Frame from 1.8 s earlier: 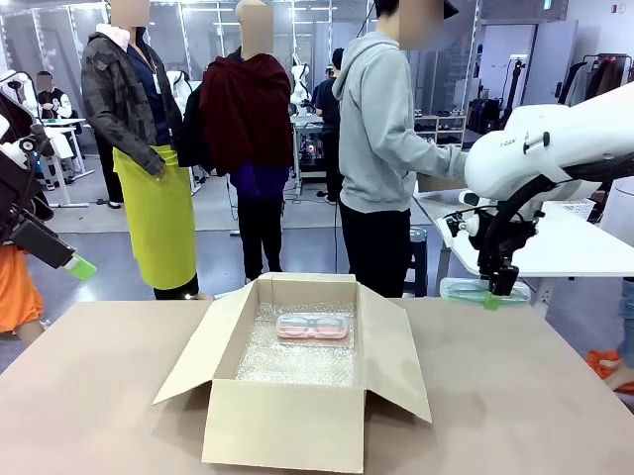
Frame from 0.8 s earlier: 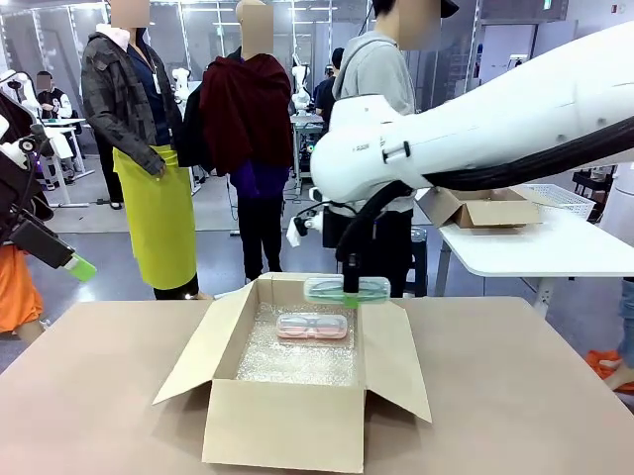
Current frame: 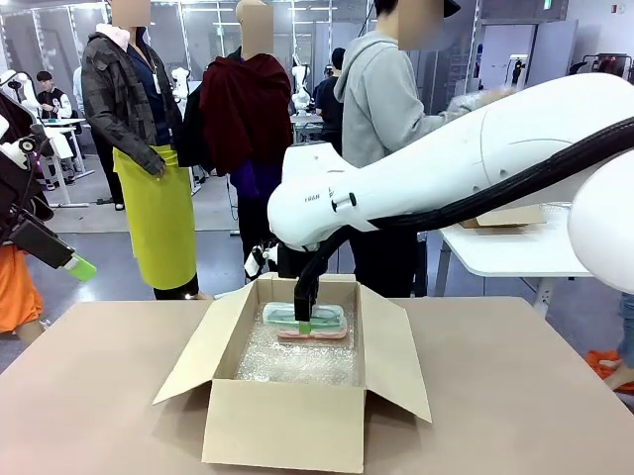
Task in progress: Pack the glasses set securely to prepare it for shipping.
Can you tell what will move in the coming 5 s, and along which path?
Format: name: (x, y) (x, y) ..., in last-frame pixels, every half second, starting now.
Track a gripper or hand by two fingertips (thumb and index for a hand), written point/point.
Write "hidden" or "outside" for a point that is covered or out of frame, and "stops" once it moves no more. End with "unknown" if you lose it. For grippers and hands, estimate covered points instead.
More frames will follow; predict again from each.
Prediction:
green glasses case: (303, 316) (303, 336) (307, 351) (306, 357) stops
hand on the left: (510, 95)/(521, 92) (488, 159)/(498, 164) (482, 205)/(489, 218) (484, 207)/(491, 221) (484, 207)/(491, 221) (484, 207)/(491, 221) (485, 206)/(492, 221) (485, 205)/(492, 221) stops
robot's right gripper: (310, 314)/(305, 331) (310, 337)/(305, 353) (314, 349)/(309, 367) (313, 343)/(306, 367) (311, 340)/(304, 365) (312, 341)/(305, 366) (312, 341)/(305, 366) (316, 327)/(308, 351) (337, 289)/(327, 313) (388, 272)/(372, 297) (479, 273)/(457, 299)

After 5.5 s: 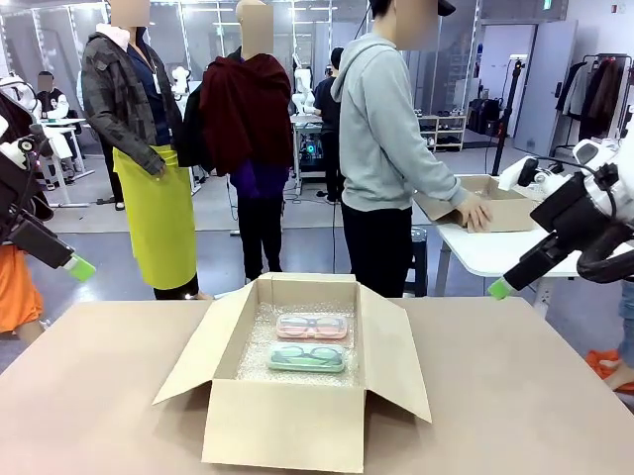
robot's left gripper: (85, 279)/(68, 259) (85, 279)/(68, 259) (85, 279)/(68, 259) (104, 279)/(92, 284) (120, 304)/(107, 325) (143, 338)/(130, 364) (144, 338)/(132, 365) (157, 332)/(145, 360) (175, 332)/(166, 361) (185, 335)/(181, 366) (186, 346)/(186, 349)

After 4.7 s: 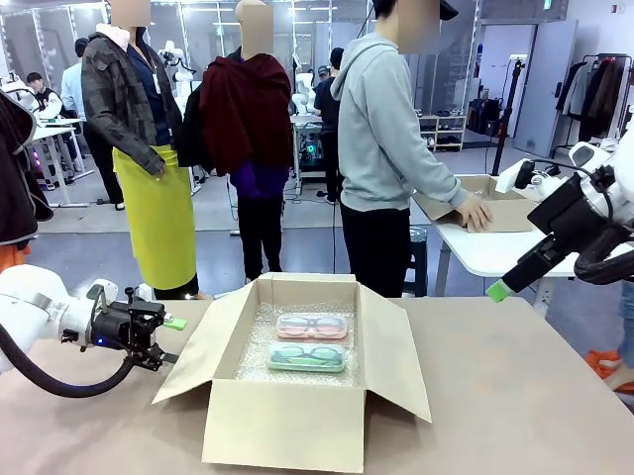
green glasses case: (306, 357) (307, 357) (308, 357) (308, 357) (306, 357) (288, 357) (249, 360) (205, 362) (160, 363) (140, 365) (140, 365)
pink glasses case: (312, 327) (313, 327) (313, 327) (313, 327) (311, 326) (295, 326) (259, 328) (217, 330) (174, 332) (156, 333) (156, 333)
cardboard box with bubble wrap: (296, 368) (296, 367) (296, 367) (295, 366) (292, 366) (272, 367) (227, 370) (179, 372) (131, 374) (111, 376) (111, 376)
cardboard box with bubble wrap: (482, 204) (482, 204) (482, 204) (482, 204) (482, 204) (482, 204) (480, 204) (475, 206) (471, 207) (457, 221) (422, 171)
hand on the left: (487, 202)/(491, 221) (487, 202)/(491, 221) (487, 202)/(491, 221) (487, 202)/(491, 221) (486, 203)/(490, 222) (486, 203)/(491, 222) (484, 203)/(489, 222) (478, 204)/(482, 222) (472, 205)/(475, 222) (415, 211)/(407, 231) (356, 178)/(358, 202)
hand on the right: outside outside outside outside outside outside outside outside (430, 181)/(438, 187) (437, 188)/(447, 195) (477, 170)/(486, 188)
robot's left gripper: (185, 334)/(183, 363) (181, 335)/(183, 355) (180, 338)/(180, 340) (181, 339)/(181, 339) (181, 339)/(181, 340) (163, 338)/(163, 339) (113, 338)/(113, 339) (53, 342)/(53, 343) (4, 349)/(4, 350) outside outside

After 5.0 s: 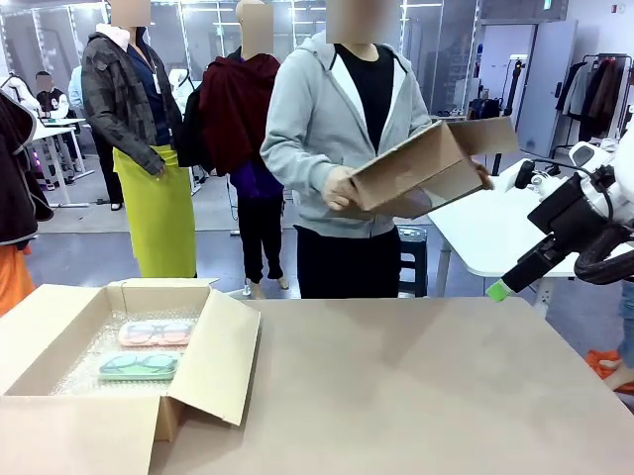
cardboard box with bubble wrap: (422, 171) (393, 219) (363, 260) (332, 316) (317, 350) (314, 360) stops
hand on the left: (356, 178)/(358, 202) (316, 214)/(292, 243) (308, 213)/(296, 225) (291, 236)/(274, 243) (277, 269)/(257, 280) (271, 273)/(253, 284) (294, 274)/(279, 286) (316, 276)/(306, 287) (375, 266)/(365, 276) (414, 258)/(404, 267) (429, 262)/(418, 273)
hand on the right: (477, 170)/(486, 188) (444, 197)/(453, 221) (405, 224)/(417, 235) (376, 253)/(388, 258) (368, 274)/(379, 276) (364, 275)/(374, 283) (384, 264)/(392, 273) (404, 254)/(410, 263) (406, 235)/(410, 243) outside outside
robot's left gripper: outside outside outside outside outside (21, 276)/(8, 271) (44, 326)/(40, 302) (42, 321)/(37, 299) stops

